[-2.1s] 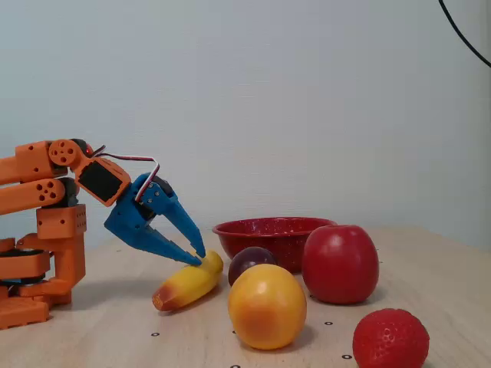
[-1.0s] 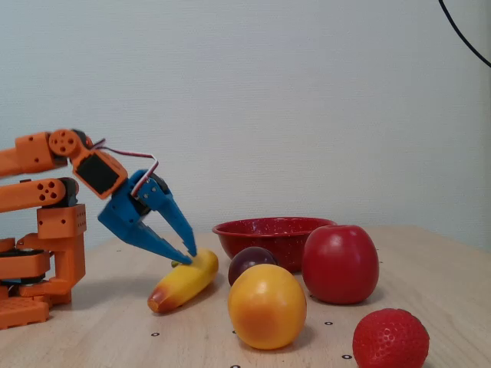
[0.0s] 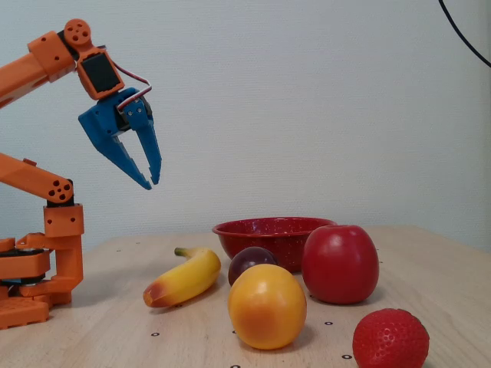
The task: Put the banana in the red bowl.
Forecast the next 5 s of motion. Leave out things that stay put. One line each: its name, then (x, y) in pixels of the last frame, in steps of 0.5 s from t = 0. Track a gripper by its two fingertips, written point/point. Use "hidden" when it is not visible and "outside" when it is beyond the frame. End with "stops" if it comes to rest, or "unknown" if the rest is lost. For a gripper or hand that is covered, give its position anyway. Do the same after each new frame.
yellow banana: (185, 279) (180, 280) (183, 279) (184, 279) (182, 280) (182, 280) (182, 280) (182, 280) (182, 280) (182, 280) (175, 280)
blue gripper: (150, 189)/(156, 184) (152, 204)/(211, 177) (156, 233)/(233, 197) (159, 255)/(250, 213) (160, 275)/(266, 227) (167, 279)/(275, 240) (176, 278)/(282, 236) (166, 280)/(270, 246) (157, 282)/(259, 254) (150, 285)/(248, 262) (158, 282)/(218, 288)

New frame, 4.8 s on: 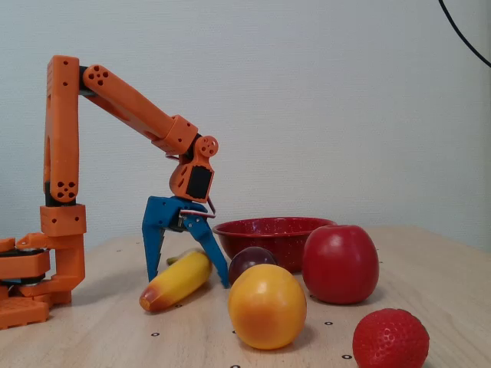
yellow banana: (178, 281) (170, 280) (146, 258) (181, 214) (213, 172) (247, 166) (262, 202) (255, 213) (248, 217) stops
blue gripper: (152, 286)/(227, 287) (168, 276)/(205, 289) (147, 258)/(181, 278) (174, 214)/(212, 224) (203, 179)/(239, 176) (246, 180)/(271, 159) (262, 219)/(281, 196) (261, 231)/(289, 200) (270, 209)/(293, 187) (272, 180)/(282, 171) (249, 190)/(254, 183)

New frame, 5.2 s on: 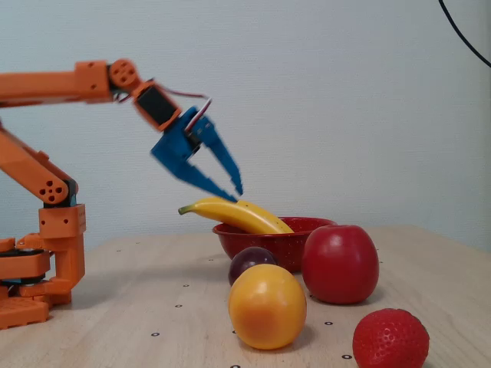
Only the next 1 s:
blue gripper: (236, 202)/(241, 194) (213, 251)/(216, 244) (213, 251)/(216, 243)

